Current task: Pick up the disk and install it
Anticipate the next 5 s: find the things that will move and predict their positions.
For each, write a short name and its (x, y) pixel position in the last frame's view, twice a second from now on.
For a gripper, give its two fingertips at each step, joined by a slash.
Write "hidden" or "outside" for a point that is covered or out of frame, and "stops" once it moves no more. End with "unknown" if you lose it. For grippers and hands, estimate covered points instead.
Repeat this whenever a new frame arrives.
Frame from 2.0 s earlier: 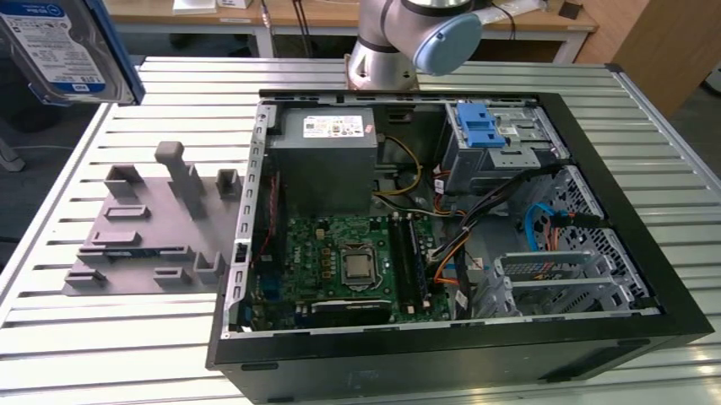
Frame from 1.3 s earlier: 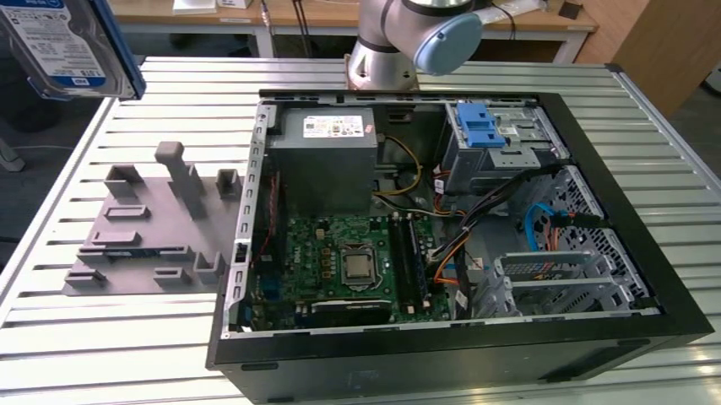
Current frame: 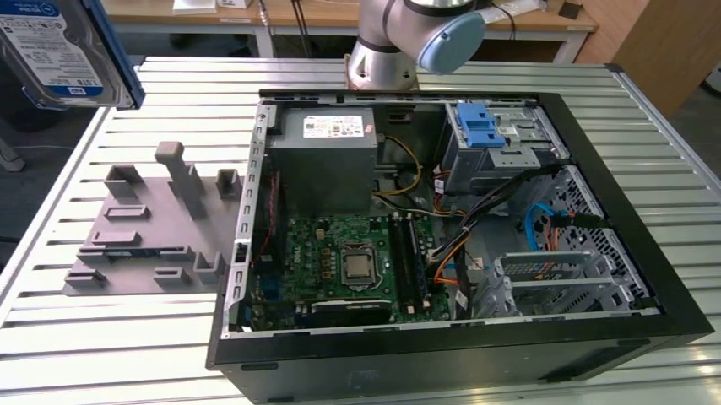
hard disk in blue caddy: (62, 43) (67, 44) (73, 45) (81, 47) (88, 48) (91, 50) (95, 51) (99, 52) (105, 52) (110, 52) (117, 52)
gripper: outside outside outside/(2, 13) (26, 0)/(10, 15) (32, 2)/(17, 16) (36, 4)/(20, 19) (41, 5)/(25, 20) (47, 6)/(32, 21) (53, 6)/(39, 21) (60, 6)/(46, 21) (67, 7)/(53, 22)

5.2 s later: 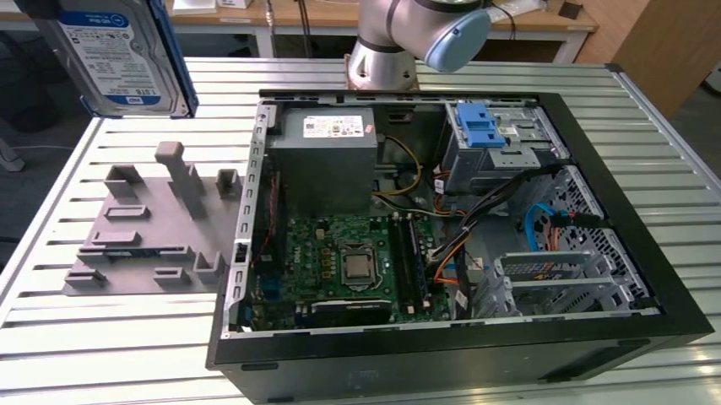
hard disk in blue caddy: (119, 52) (123, 52) (126, 53) (126, 56) (123, 63) (125, 67) (132, 69) (143, 73) (155, 76) (163, 77) (166, 77)
gripper: (69, 7)/(56, 22) (74, 8)/(60, 23) (76, 9)/(63, 24) (75, 11)/(62, 27) (71, 17)/(57, 33) (74, 21)/(60, 38) (83, 24)/(70, 41) (94, 27)/(80, 44) (110, 30)/(97, 48) (117, 31)/(105, 49) (119, 33)/(107, 50)

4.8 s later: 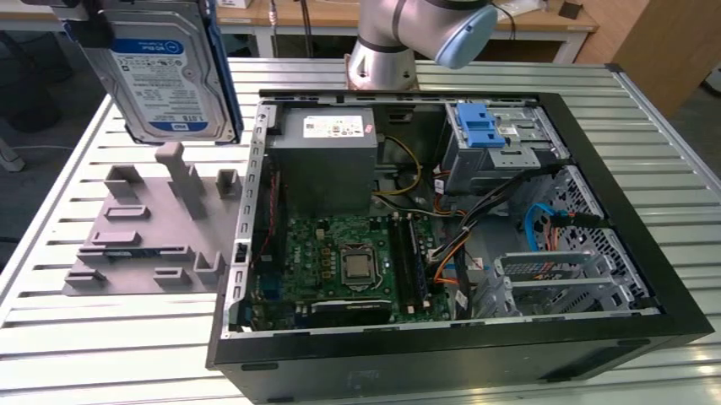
hard disk in blue caddy: (166, 77) (168, 79) (173, 80) (184, 80) (195, 81) (206, 81) (215, 81) (225, 81) (236, 81) (250, 81) (261, 81)
gripper: (118, 32)/(106, 49) (120, 34)/(108, 52) (123, 36)/(111, 54) (135, 37)/(124, 55) (149, 38)/(139, 56) (162, 38)/(153, 56) (173, 38)/(165, 56) (184, 39)/(177, 56) (197, 39)/(190, 56) (210, 39)/(204, 57) (225, 39)/(220, 57)

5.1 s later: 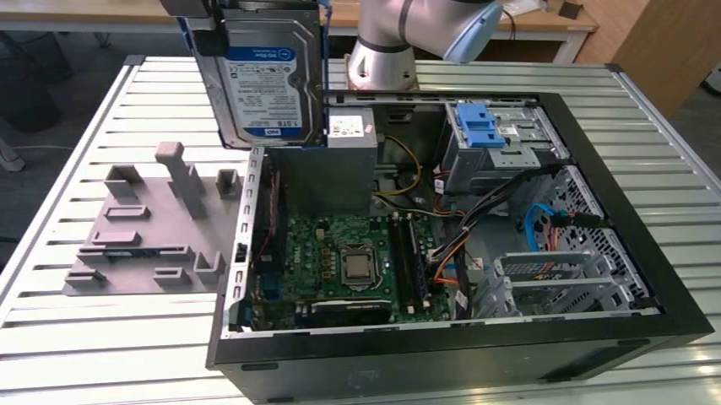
hard disk in blue caddy: (264, 81) (280, 81) (297, 81) (315, 81) (326, 82) (332, 82) (337, 82) (341, 82) (345, 82) (352, 82) (359, 82)
gripper: (229, 39)/(224, 57) (245, 40)/(241, 57) (262, 40)/(259, 57) (279, 40)/(276, 58) (290, 41)/(288, 58) (298, 41)/(295, 58) (301, 41)/(299, 58) (305, 41)/(303, 59) (309, 41)/(308, 59) (317, 41)/(316, 59) (324, 42)/(323, 59)

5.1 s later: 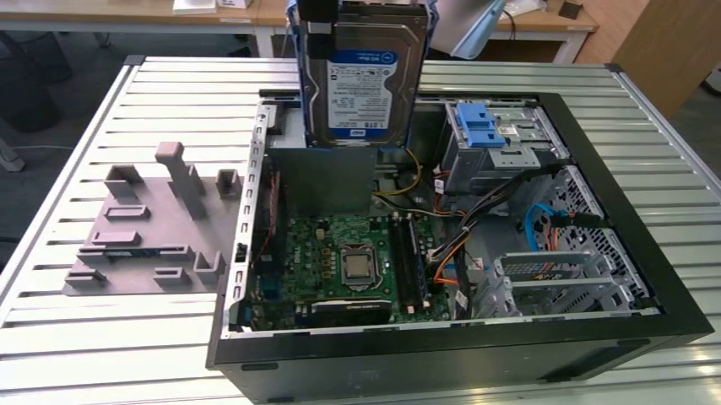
hard disk in blue caddy: (360, 82) (369, 82) (376, 83) (380, 86) (382, 92) (384, 101) (388, 108) (396, 111) (403, 115) (410, 118) (419, 120)
gripper: (326, 42)/(325, 59) (336, 42)/(336, 59) (344, 42)/(344, 59) (346, 44)/(346, 61) (347, 52)/(347, 69) (348, 61)/(348, 80) (349, 68)/(350, 88) (354, 73)/(355, 93) (363, 75)/(364, 96) (372, 77)/(374, 97) (382, 78)/(384, 99)

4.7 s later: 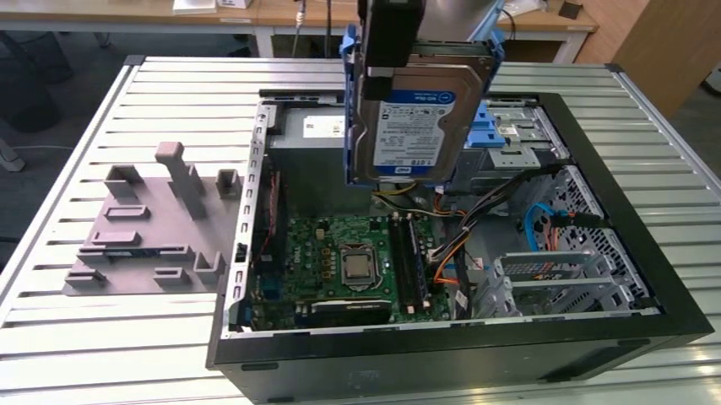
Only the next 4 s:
hard disk in blue caddy: (413, 119) (422, 120) (430, 123) (435, 127) (439, 133) (443, 140) (449, 147) (456, 155) (466, 159)
gripper: (376, 77)/(378, 98) (386, 79)/(388, 99) (393, 81)/(396, 101) (398, 85)/(401, 106) (402, 90)/(405, 111) (405, 96)/(409, 119) (409, 104)/(413, 127) (415, 112)/(419, 136) (425, 116)/(430, 141)

